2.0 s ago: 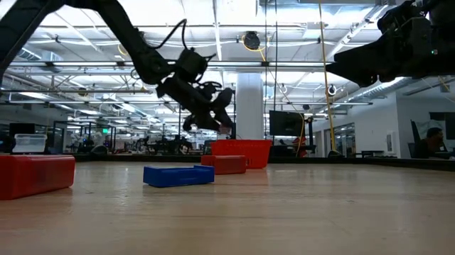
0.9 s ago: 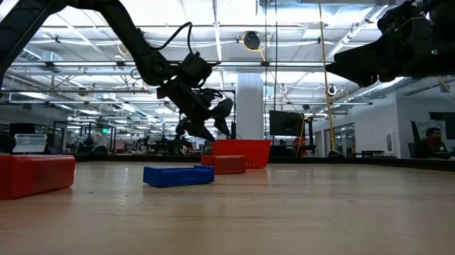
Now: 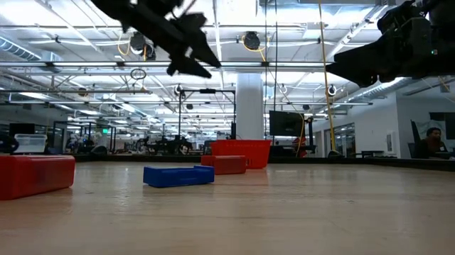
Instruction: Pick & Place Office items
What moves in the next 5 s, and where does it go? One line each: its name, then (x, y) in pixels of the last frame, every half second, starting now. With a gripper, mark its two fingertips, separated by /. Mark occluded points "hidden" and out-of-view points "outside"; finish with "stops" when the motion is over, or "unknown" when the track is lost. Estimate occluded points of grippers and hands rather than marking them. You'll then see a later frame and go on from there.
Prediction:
robot's left gripper: (211, 77)/(220, 68) (182, 44)/(178, 28) (144, 54)/(125, 30) (155, 76)/(148, 59) (170, 116)/(163, 103) (167, 132)/(156, 120) (179, 160)/(188, 158) (159, 183)/(167, 188) (152, 181)/(155, 191) (164, 179)/(158, 192) (150, 185)/(145, 196)

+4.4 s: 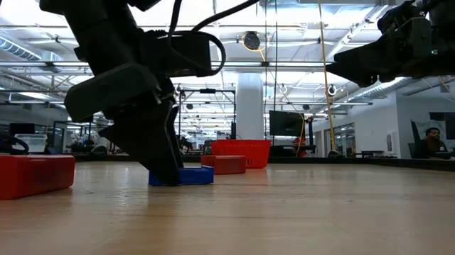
blue plastic case: (181, 176) (181, 176) (181, 176) (181, 176) (181, 176) (181, 176) (181, 176) (182, 176) (184, 176) (181, 132) (171, 130)
robot's left gripper: (166, 177)/(158, 191) (151, 185)/(146, 196) (143, 188)/(136, 199) (144, 187)/(137, 198) (146, 187)/(140, 198) (146, 187)/(141, 197) (147, 186)/(143, 197) (147, 188)/(144, 195) (148, 185)/(145, 192) (168, 134)/(166, 137) (160, 135)/(160, 137)

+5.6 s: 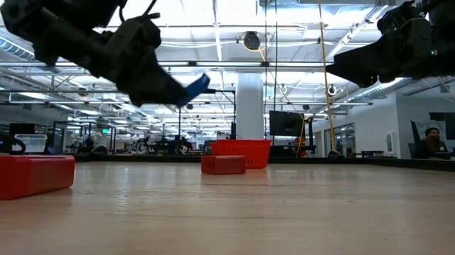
blue plastic case: (191, 91) (202, 87) (217, 94) (240, 120) hidden hidden hidden hidden hidden hidden hidden
robot's left gripper: (187, 101)/(187, 94) (203, 79)/(207, 71) (216, 99)/(224, 94) (245, 127)/(256, 122) (242, 139)/(254, 133) (239, 141)/(254, 134) (243, 136)/(256, 129) (236, 66)/(241, 52) outside outside (94, 12)/outside

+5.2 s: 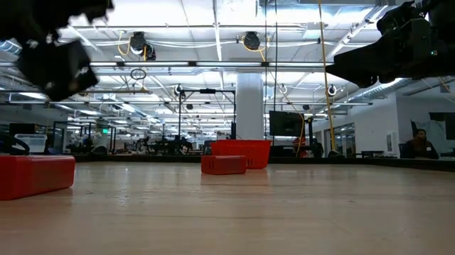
red box with metal key: (28, 176) (28, 176) (27, 175) (17, 170) (9, 166) (5, 166) (1, 166) (1, 166) (15, 168) (28, 169) (36, 169)
robot's left gripper: (70, 77)/(21, 13) outside outside outside outside (19, 152)/(11, 126) (12, 123)/(27, 117) outside outside (19, 154)/(38, 143) (13, 164)/(39, 155)

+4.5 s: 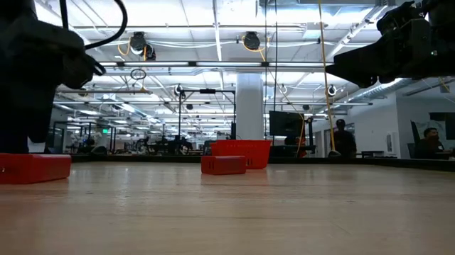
red box with metal key: (28, 169) (36, 169) (43, 169) (43, 170) (46, 170) (47, 170) (58, 169) (72, 168) (86, 167) (90, 166) (101, 163)
robot's left gripper: (19, 154)/(38, 143) (13, 164)/(39, 155) (25, 168)/(46, 158) (33, 167)/(51, 153) (43, 155)/(73, 132) (19, 184)/(55, 173) (12, 187)/(47, 184) (19, 187)/(48, 184) (59, 180)/(72, 180) (75, 176)/(84, 177) (78, 175)/(88, 176)

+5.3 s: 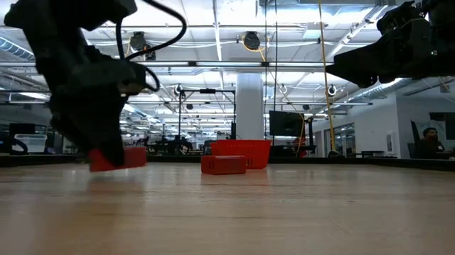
red box with metal key: (117, 159) (159, 103) (191, 63) (205, 66) (215, 80) (224, 94) (235, 122) (236, 128) hidden hidden hidden
robot's left gripper: (105, 168)/(115, 166) (156, 117)/(164, 107) (195, 64)/(201, 53) (202, 71)/(209, 64) (209, 87)/(215, 81) (223, 100)/(230, 94) (233, 129)/(242, 125) (232, 132)/(241, 129) (229, 137)/(239, 135) (230, 136)/(241, 133) (237, 105)/(246, 98)

